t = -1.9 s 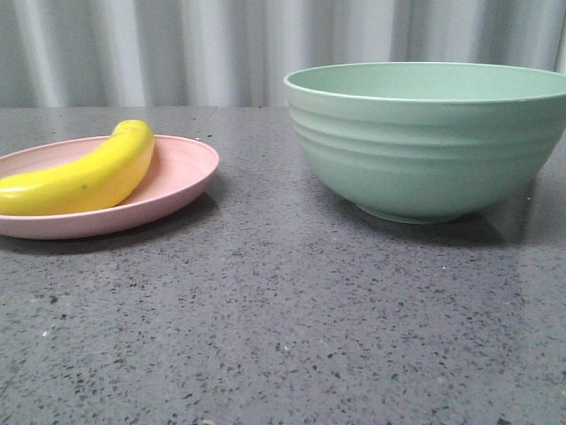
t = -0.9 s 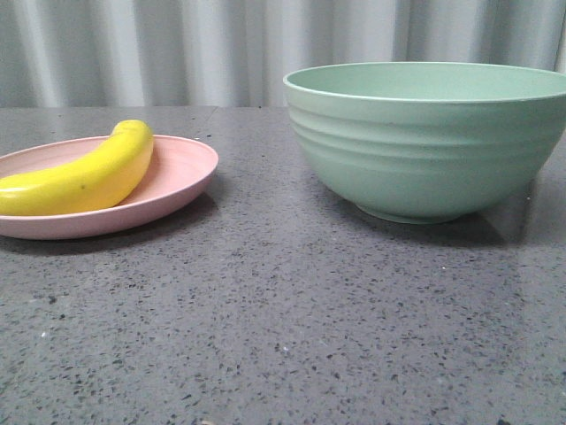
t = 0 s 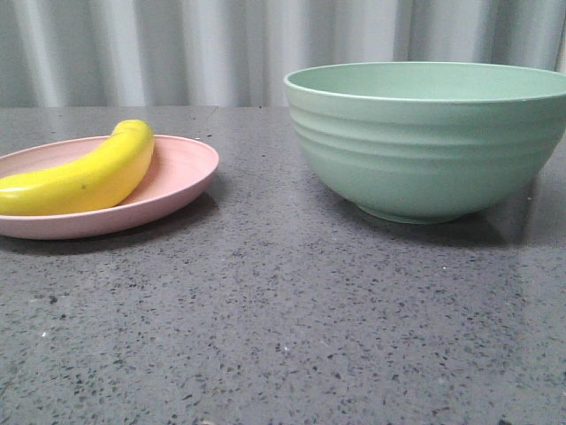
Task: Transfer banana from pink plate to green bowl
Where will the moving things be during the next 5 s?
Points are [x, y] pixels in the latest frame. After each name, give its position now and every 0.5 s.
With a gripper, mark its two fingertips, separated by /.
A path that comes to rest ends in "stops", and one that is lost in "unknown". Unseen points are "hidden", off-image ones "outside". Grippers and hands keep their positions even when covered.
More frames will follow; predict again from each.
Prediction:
yellow banana: [83, 175] [83, 175] [83, 175] [83, 175] [83, 175] [83, 175] [83, 175] [83, 175] [66, 175] [124, 100] [193, 37]
left black gripper: outside outside outside outside outside outside [75, 157]/[12, 145] [97, 210]/[38, 189] [91, 210]/[51, 193] [172, 142]/[132, 125] [251, 85]/[210, 68]

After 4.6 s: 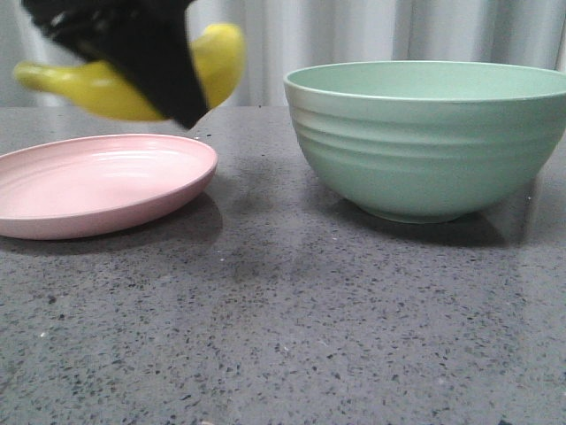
yellow banana: [140, 81] [206, 26] [207, 24] [216, 65] [261, 39] [319, 33] [389, 84] [444, 125] stops
left black gripper: [192, 125]/[152, 108] [266, 75]/[224, 58] [267, 77]/[229, 58] [278, 71]/[214, 49] outside outside outside outside outside outside outside
right black gripper: outside [430, 11]/[416, 0] [365, 26]/[349, 0] [329, 29]/[314, 0] outside outside outside outside outside outside outside

